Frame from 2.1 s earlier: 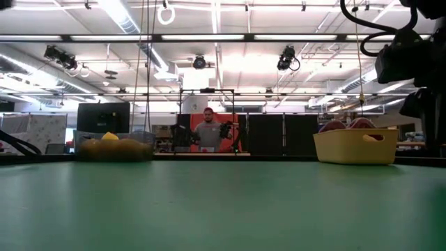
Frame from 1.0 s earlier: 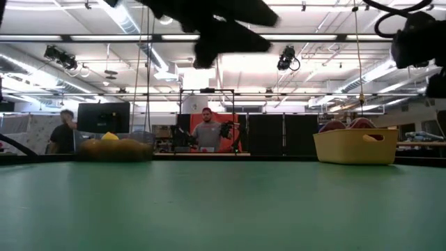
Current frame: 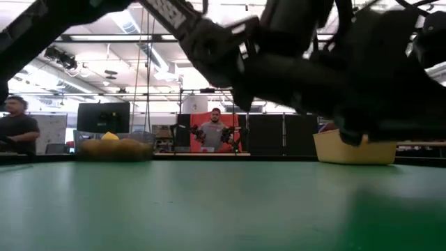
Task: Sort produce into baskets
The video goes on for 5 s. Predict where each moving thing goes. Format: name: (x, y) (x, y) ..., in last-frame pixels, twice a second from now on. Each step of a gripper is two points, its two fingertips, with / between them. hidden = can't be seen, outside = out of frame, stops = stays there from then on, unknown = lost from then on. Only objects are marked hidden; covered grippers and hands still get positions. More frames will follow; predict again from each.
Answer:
small red produce item: hidden hidden hidden hidden hidden hidden hidden (224, 74) (143, 59) hidden hidden
robot's left gripper: outside outside outside outside outside outside (444, 88)/outside (225, 101)/(222, 90) (90, 73)/(78, 54) outside outside
robot's right gripper: outside outside outside outside outside outside outside outside outside (442, 109)/(445, 116) (400, 111)/(404, 117)

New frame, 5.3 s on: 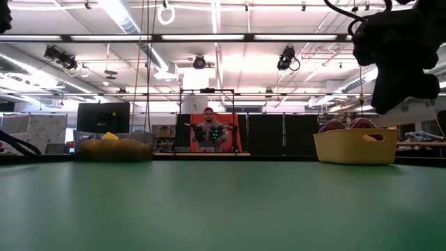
robot's left gripper: outside outside (121, 26)/(117, 5) (155, 7)/(155, 3) (164, 35)/(164, 34) (160, 51)/(160, 51) (152, 55)/(152, 55) (124, 57)/(124, 57) (118, 53)/(118, 53) (102, 47)/(102, 47) (109, 55)/(109, 55)
robot's right gripper: (376, 106)/(380, 112) (339, 75)/(342, 85) outside outside outside (356, 18)/(356, 18) (360, 31)/(360, 32) (359, 31)/(359, 31) (354, 35)/(354, 36) (347, 32)/(347, 33) (358, 21)/(358, 21)

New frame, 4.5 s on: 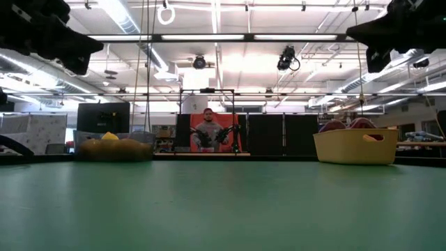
robot's left gripper: (102, 47)/(102, 47) (109, 55)/(109, 55) (113, 54)/(113, 54) (113, 64)/(113, 64) (112, 69)/(112, 69) (113, 67)/(113, 67) (114, 54)/(114, 54) (114, 53)/(114, 53) (114, 53)/(114, 53) (116, 37)/(116, 36) (116, 37)/(116, 37)
robot's right gripper: (347, 32)/(347, 33) (358, 21)/(358, 21) (355, 31)/(355, 32) (353, 58)/(352, 59) (352, 65)/(352, 65) stops

